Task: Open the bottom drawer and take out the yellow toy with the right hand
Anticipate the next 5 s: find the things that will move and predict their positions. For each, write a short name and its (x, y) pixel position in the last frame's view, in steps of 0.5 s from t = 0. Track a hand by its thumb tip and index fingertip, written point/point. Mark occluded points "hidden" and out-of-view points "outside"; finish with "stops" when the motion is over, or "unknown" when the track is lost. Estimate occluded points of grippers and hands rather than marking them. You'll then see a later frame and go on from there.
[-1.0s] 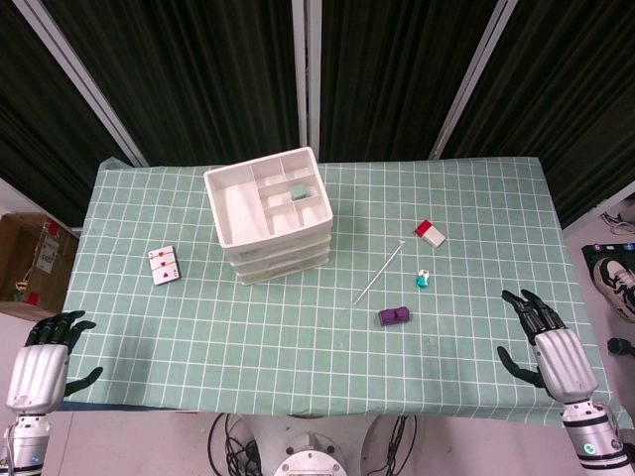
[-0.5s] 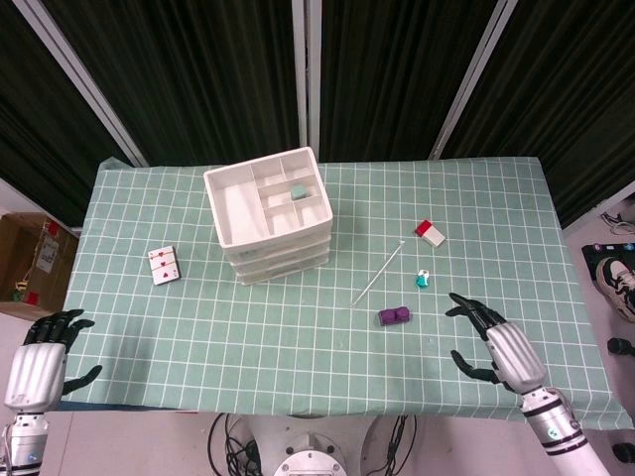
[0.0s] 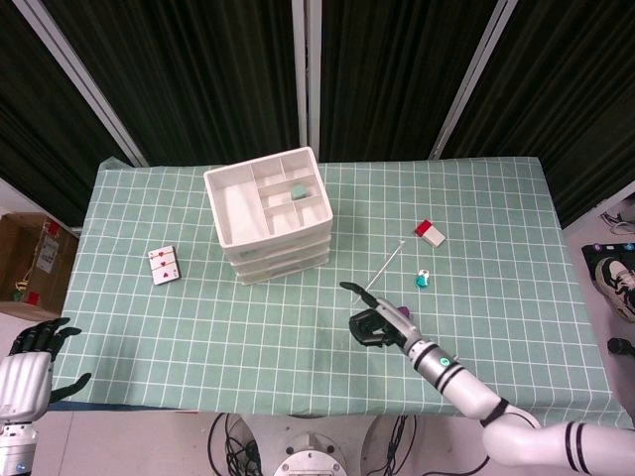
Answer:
clear plastic drawer: (281, 263) (281, 263) (281, 263) (279, 263) (278, 267) (278, 267) (278, 267) (278, 267) (278, 267) (281, 277) (285, 292)
right robot hand: (353, 323)/(340, 284) (289, 310)/(284, 280) (280, 299)/(277, 273) (277, 297)/(270, 274) (278, 297)/(268, 279) (281, 312)/(270, 291) (311, 300)/(297, 269) (315, 291)/(300, 264) (314, 290)/(300, 265) (319, 303)/(304, 281) (329, 326)/(309, 307)

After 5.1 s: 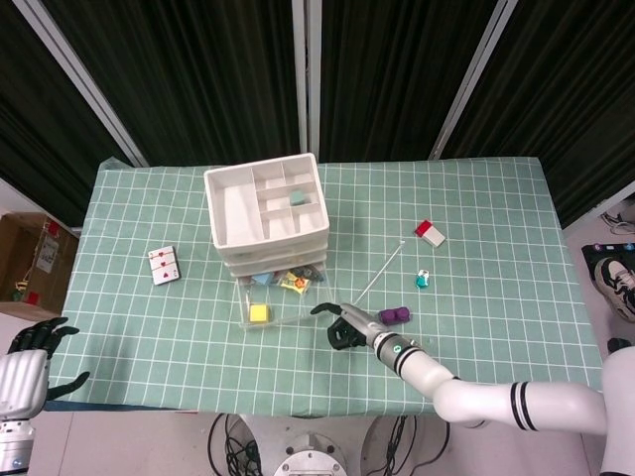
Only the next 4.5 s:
yellow packet-shaped toy: (294, 283) (294, 287) (294, 287) (295, 287) (294, 287) (292, 289) (306, 287) (364, 278) (354, 300) (348, 297)
left robot hand: (88, 373)/(79, 330) (88, 372)/(78, 329) (86, 376)/(75, 333) (84, 379)/(72, 336) (82, 379)/(70, 337) (82, 380)/(69, 338) (83, 380)/(71, 338) (88, 379)/(77, 336) (91, 378)/(79, 335) (93, 372)/(84, 329)
right robot hand: (330, 331)/(311, 312) (326, 342)/(311, 297) (315, 296)/(295, 276) (297, 294)/(286, 278) (295, 294)/(286, 279) (291, 293)/(282, 279) (307, 291)/(298, 276) (375, 282)/(364, 259) (400, 299)/(380, 246) (477, 319)/(476, 261)

